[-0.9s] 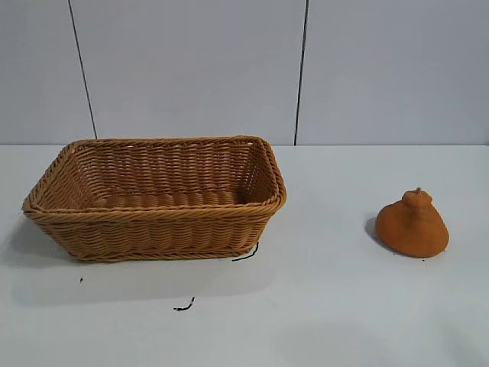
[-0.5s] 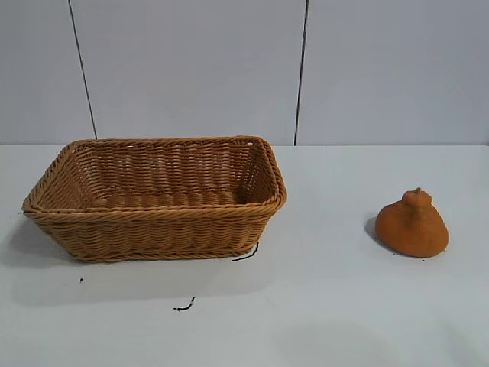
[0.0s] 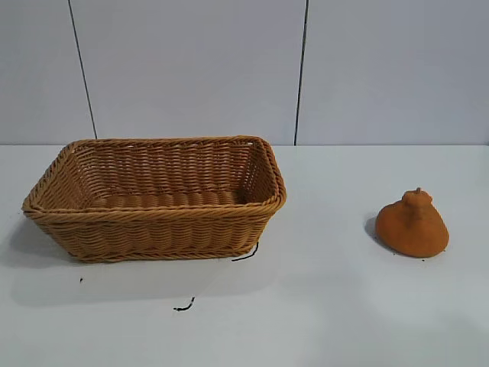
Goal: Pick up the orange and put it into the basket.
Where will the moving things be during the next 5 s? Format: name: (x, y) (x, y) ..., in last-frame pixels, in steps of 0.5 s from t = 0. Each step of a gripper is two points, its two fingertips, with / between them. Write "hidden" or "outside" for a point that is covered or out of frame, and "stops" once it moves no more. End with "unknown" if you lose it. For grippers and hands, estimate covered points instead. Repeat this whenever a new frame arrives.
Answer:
orange with knobby top: (413, 226) (413, 226) (413, 226) (414, 226) (394, 192) (356, 132) (318, 71) (235, 121) (168, 181) (166, 191) (164, 200)
black robot gripper: outside (469, 124)/(487, 119) (429, 152)/(478, 147) (387, 210)/(458, 204) (364, 206)/(424, 199) (334, 145)/(381, 137) (304, 85)/(338, 76) (224, 133)/(253, 122) (183, 179)/(213, 167) (258, 145)/(300, 137) (333, 111)/(386, 107)

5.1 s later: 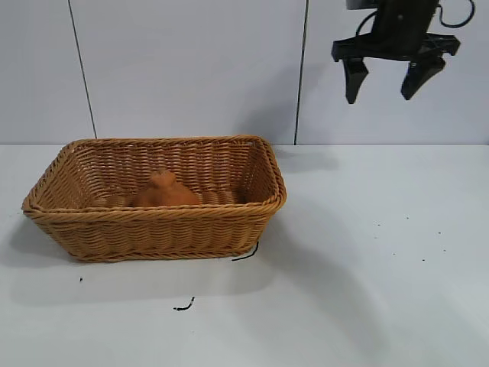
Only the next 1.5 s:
black robot gripper: (351, 103)/(407, 99) (398, 129)/(459, 126) (470, 176)/(484, 173) outside

